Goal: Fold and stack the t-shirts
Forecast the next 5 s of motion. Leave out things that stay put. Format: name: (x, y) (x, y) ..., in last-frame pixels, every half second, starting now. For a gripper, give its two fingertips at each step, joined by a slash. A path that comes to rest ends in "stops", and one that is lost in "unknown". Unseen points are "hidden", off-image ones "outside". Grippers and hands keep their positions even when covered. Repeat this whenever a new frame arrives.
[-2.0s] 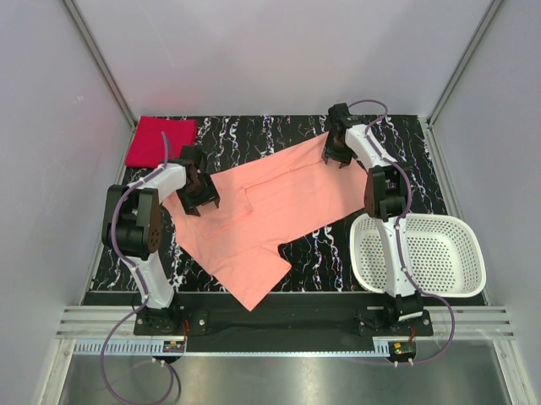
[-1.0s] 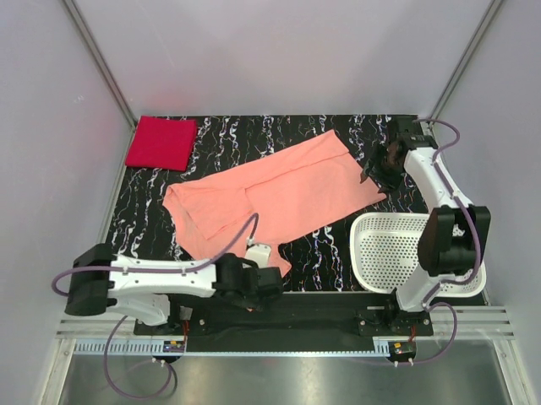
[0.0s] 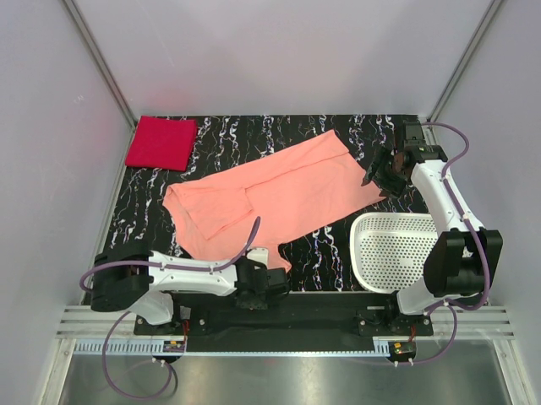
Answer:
salmon pink t-shirt: (267, 208) (267, 208) (269, 204) (269, 203) (270, 202) (270, 202) (270, 200) (270, 196) (268, 192) (266, 189) (265, 188)
robot's left gripper: (249, 304)/(259, 304) (253, 302)/(253, 302) (249, 269)/(249, 269) (244, 238)/(244, 238) (239, 231)/(239, 231) (236, 231)/(236, 231) (231, 231)/(231, 231) (217, 202)/(217, 202) (207, 183)/(207, 183) (200, 170)/(200, 170) (201, 159)/(201, 159)
robot's right gripper: (363, 185)/(380, 194) (363, 185)/(380, 194) (374, 190)/(386, 198) (378, 198)/(386, 205) (378, 193)/(385, 200) (381, 193)/(387, 200) (384, 197)/(384, 197) (375, 193)/(375, 193) (377, 174)/(377, 174) (375, 166)/(375, 166) (364, 160)/(364, 160)

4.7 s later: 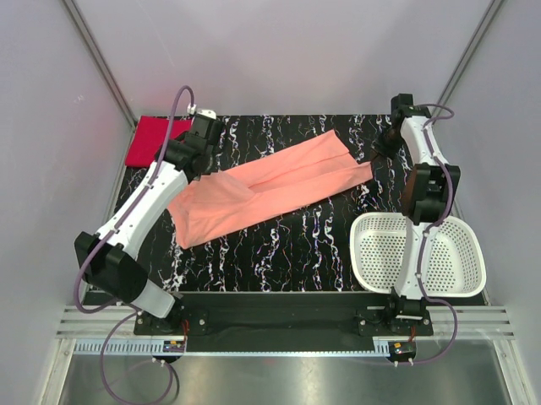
salmon pink t-shirt: (265, 188) (264, 188) (263, 187) (263, 187) (263, 187) (263, 187) (263, 188) (263, 188) (263, 188) (265, 192) (261, 202)
robot's left gripper: (200, 166)/(200, 166) (198, 159)/(198, 159) (194, 161)/(194, 161) (191, 160)/(191, 160) (189, 160)/(189, 160) (189, 161)/(189, 161) (178, 164)/(203, 165) (187, 189)/(208, 185) (195, 229)/(217, 220) (190, 237)/(213, 225) (161, 238)/(187, 224)
robot's right gripper: (371, 162)/(371, 162) (363, 158)/(363, 158) (358, 158)/(358, 158) (355, 157)/(355, 157) (354, 153)/(354, 153) (353, 157)/(353, 157) (351, 144)/(363, 155) (337, 153)/(351, 160) (331, 171)/(347, 175) (335, 184)/(350, 187) (324, 207)/(345, 208)

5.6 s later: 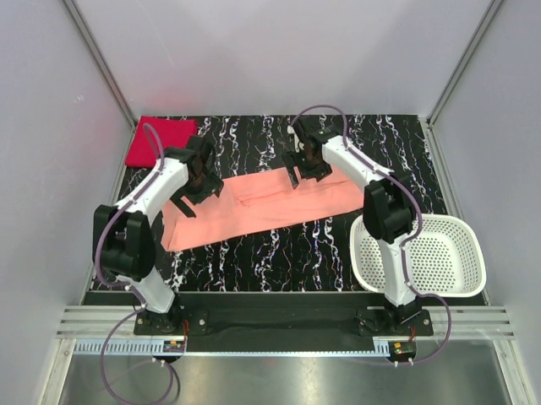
salmon pink t-shirt: (261, 203) (261, 203) (261, 203) (261, 209) (264, 221) (275, 224) (271, 214) (267, 209) (266, 209) (266, 214) (265, 215)
robot's left gripper: (195, 215)/(215, 196) (198, 211)/(217, 195) (196, 224)/(215, 209) (191, 218)/(212, 210) (199, 209)/(223, 206) (242, 188)/(264, 182) (240, 154)/(254, 140) (230, 142)/(246, 128) (206, 221)/(227, 210) (190, 255)/(212, 242) (187, 244)/(210, 232)
robot's right gripper: (295, 187)/(316, 180) (293, 199)/(308, 184) (290, 198)/(303, 182) (291, 213)/(306, 198) (276, 240)/(294, 226) (263, 249)/(284, 242) (236, 226)/(258, 223) (269, 229)/(293, 224) (278, 251)/(301, 243) (273, 273)/(299, 268) (252, 175)/(278, 174)

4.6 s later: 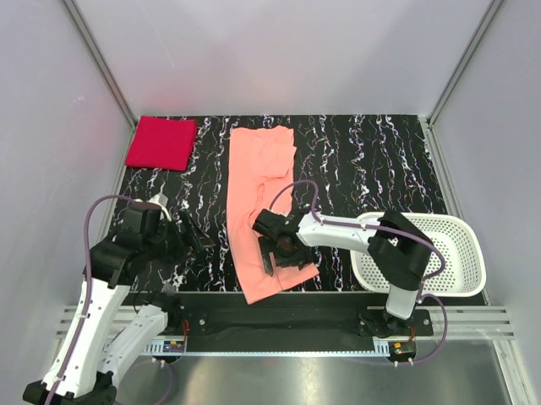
salmon pink t-shirt: (265, 215) (265, 215) (266, 212) (267, 200) (267, 196) (267, 196) (267, 196) (267, 196) (267, 196) (267, 199) (267, 205)
robot's left gripper: (190, 255)/(212, 242) (186, 243)/(210, 231) (187, 241)/(212, 232) (193, 237)/(217, 229) (211, 249)/(232, 240) (222, 270)/(238, 258) (227, 278)/(244, 264) (233, 279)/(247, 266) (236, 278)/(244, 271) (243, 273)/(243, 273) (227, 291)/(227, 291)
robot's right gripper: (273, 272)/(299, 267) (252, 176)/(278, 174) (253, 190)/(275, 186) (259, 156)/(278, 158) (277, 146)/(301, 148) (304, 230)/(321, 232) (305, 250)/(318, 251) (306, 259)/(319, 261) (300, 260)/(311, 263) (304, 264)/(305, 265) (305, 288)/(305, 288)

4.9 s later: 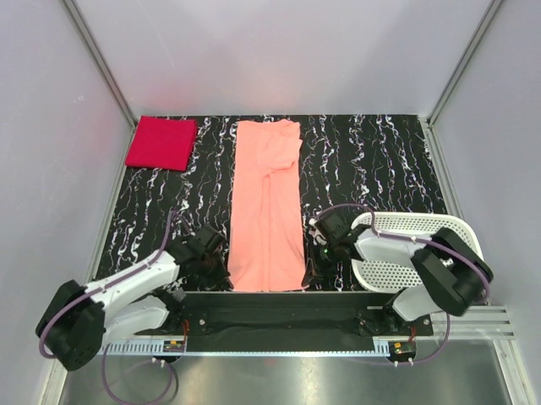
salmon pink t-shirt: (267, 208) (267, 198) (267, 186) (267, 181) (267, 180) (267, 180) (267, 180) (267, 180) (267, 182) (264, 184) (263, 184)
robot's left gripper: (231, 286)/(231, 286) (229, 280)/(229, 280) (233, 213)/(233, 213) (237, 195)/(237, 195) (237, 189)/(240, 189) (223, 179)/(236, 176) (240, 213)/(245, 212) (236, 222)/(242, 221) (244, 229)/(250, 227) (239, 231)/(248, 229) (223, 235)/(230, 233)
robot's right gripper: (304, 284)/(304, 284) (305, 282)/(305, 282) (295, 215)/(295, 215) (294, 197)/(294, 197) (296, 194)/(297, 195) (299, 178)/(308, 181) (296, 206)/(296, 206) (287, 216)/(287, 216) (280, 235)/(280, 235) (298, 233)/(298, 233) (276, 242)/(276, 242)

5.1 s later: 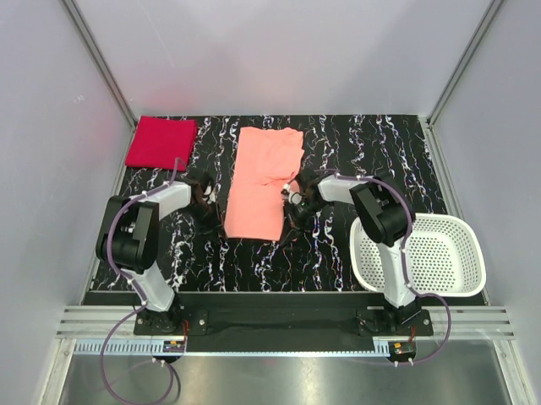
salmon pink t-shirt: (263, 184) (279, 189) (278, 189) (277, 191) (276, 196) stops
robot's left gripper: (220, 242)/(227, 240) (218, 238)/(227, 235) (249, 187)/(257, 183) (247, 202)/(253, 199) (231, 203)/(245, 197) (215, 245)/(233, 239) (219, 256)/(236, 248) (226, 257)/(240, 247) (231, 255)/(240, 249) (235, 253)/(238, 250) (236, 252)/(237, 251)
robot's right gripper: (281, 244)/(281, 244) (295, 233)/(295, 234) (297, 182)/(299, 183) (296, 202)/(298, 203) (301, 186)/(309, 190) (304, 256)/(319, 258) (296, 260)/(308, 268) (297, 254)/(306, 262) (296, 250)/(306, 257) (298, 248)/(308, 256) (303, 253)/(303, 253)

